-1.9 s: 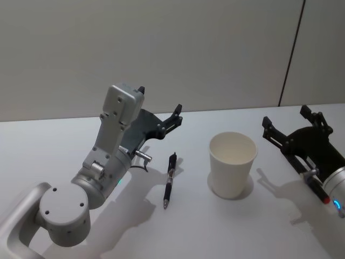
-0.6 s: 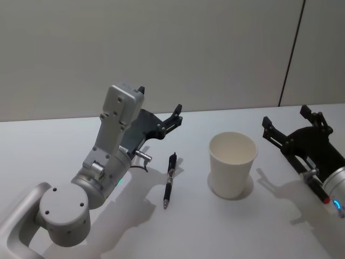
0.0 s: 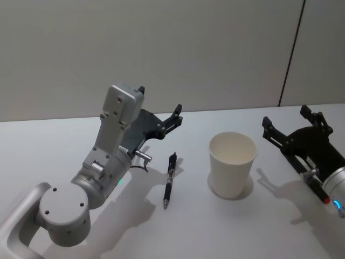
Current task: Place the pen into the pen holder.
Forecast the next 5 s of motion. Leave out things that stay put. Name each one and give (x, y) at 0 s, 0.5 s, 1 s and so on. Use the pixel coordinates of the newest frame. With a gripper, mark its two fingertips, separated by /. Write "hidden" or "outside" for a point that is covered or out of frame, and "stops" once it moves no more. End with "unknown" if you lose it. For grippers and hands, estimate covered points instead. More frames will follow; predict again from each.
robot's right gripper: (265, 120)/(302, 108) (265, 120)/(302, 108) (265, 120)/(302, 108) (265, 120)/(302, 108) (266, 122)/(302, 110) (279, 123)/(313, 113) (293, 116)/(328, 107) (288, 128)/(321, 118) (278, 139)/(310, 129) (271, 149)/(302, 140) (271, 156)/(302, 148)

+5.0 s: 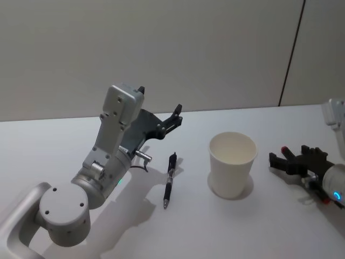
black marker with red ends: (306, 175) (306, 175) (306, 175) (306, 175) (306, 175) (306, 175) (305, 175) (304, 176) (304, 173) (302, 156) (300, 140)
robot's right gripper: (271, 156)/(302, 148) (274, 157)/(298, 150) (275, 157)/(295, 151) (276, 157)/(293, 152) (278, 157)/(292, 153) (280, 157)/(291, 154) (281, 156)/(290, 154) (283, 156)/(289, 155) (283, 156)/(289, 155) (281, 152)/(287, 150) (281, 122)/(287, 120)

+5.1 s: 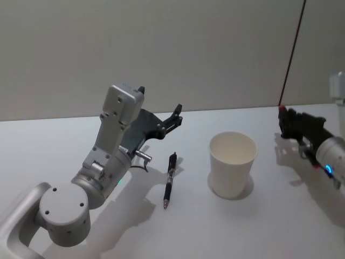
black marker with red ends: (299, 137) (302, 101) (300, 80) (273, 83) (233, 91) (207, 97) (202, 99) (213, 99) (223, 101) (224, 109) (223, 111)
robot's right gripper: (282, 114)/(288, 113) (288, 72)/(295, 71) (287, 49)/(295, 48) (256, 53)/(263, 51) (214, 61)/(221, 58) (178, 73)/(184, 69) (181, 68)/(188, 65) (198, 61)/(205, 58) (207, 70)/(215, 67) (208, 78)/(215, 76) (206, 81)/(213, 78)

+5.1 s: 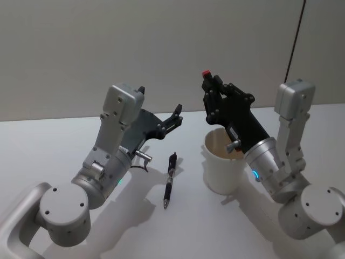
black marker with red ends: (223, 112) (217, 135) (215, 150) stops
robot's left gripper: (143, 91)/(178, 109) (143, 91)/(178, 109) (143, 91)/(178, 109) (143, 91)/(178, 109) (143, 91)/(178, 109) (143, 91)/(178, 109) (143, 91)/(178, 109) (143, 91)/(178, 109) (143, 91)/(178, 109) (143, 91)/(178, 109) (137, 100)/(171, 117)
robot's right gripper: (206, 81)/(213, 79) (204, 82)/(215, 78) (195, 85)/(222, 75) (193, 84)/(228, 70) (230, 71)/(268, 56) (253, 67)/(293, 53) (259, 66)/(300, 52) (252, 70)/(291, 56) (282, 88)/(320, 79) (325, 116)/outside (342, 128)/outside

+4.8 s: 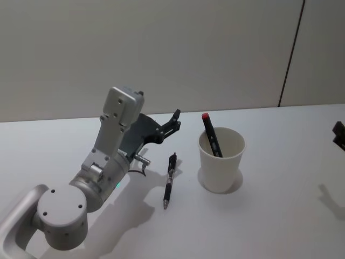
robot's left gripper: (141, 96)/(176, 114) (126, 113)/(160, 128) (130, 134)/(163, 150) (147, 149)/(179, 167) (150, 160)/(183, 176) (152, 165)/(184, 181) (154, 171)/(186, 187) (156, 177)/(187, 193) (156, 179)/(188, 195) stops
robot's right gripper: (337, 125)/outside outside outside stops

